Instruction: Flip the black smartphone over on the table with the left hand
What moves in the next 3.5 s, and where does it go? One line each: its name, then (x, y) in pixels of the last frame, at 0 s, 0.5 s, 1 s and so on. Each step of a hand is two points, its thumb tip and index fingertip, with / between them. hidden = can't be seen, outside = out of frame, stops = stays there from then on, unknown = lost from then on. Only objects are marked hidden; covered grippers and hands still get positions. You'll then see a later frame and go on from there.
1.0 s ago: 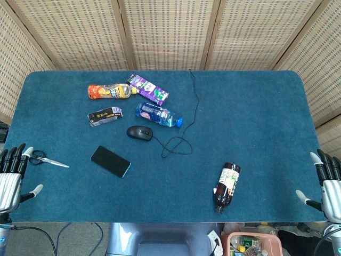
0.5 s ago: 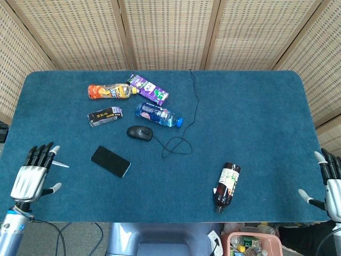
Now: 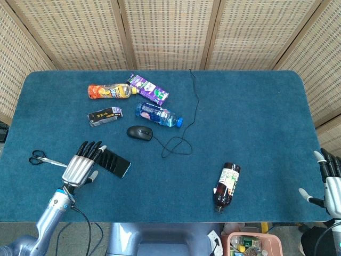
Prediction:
black smartphone with light blue back: (111, 162) (111, 162) (111, 162) (111, 163) (108, 161) (113, 156) (122, 150) (122, 150)
left robot hand: (96, 172)/(105, 147) (101, 174)/(110, 150) (105, 173)/(114, 150) (107, 172)/(115, 154) (107, 167)/(114, 156) (113, 162)/(123, 146) (114, 158)/(125, 132) (88, 159)/(93, 124)

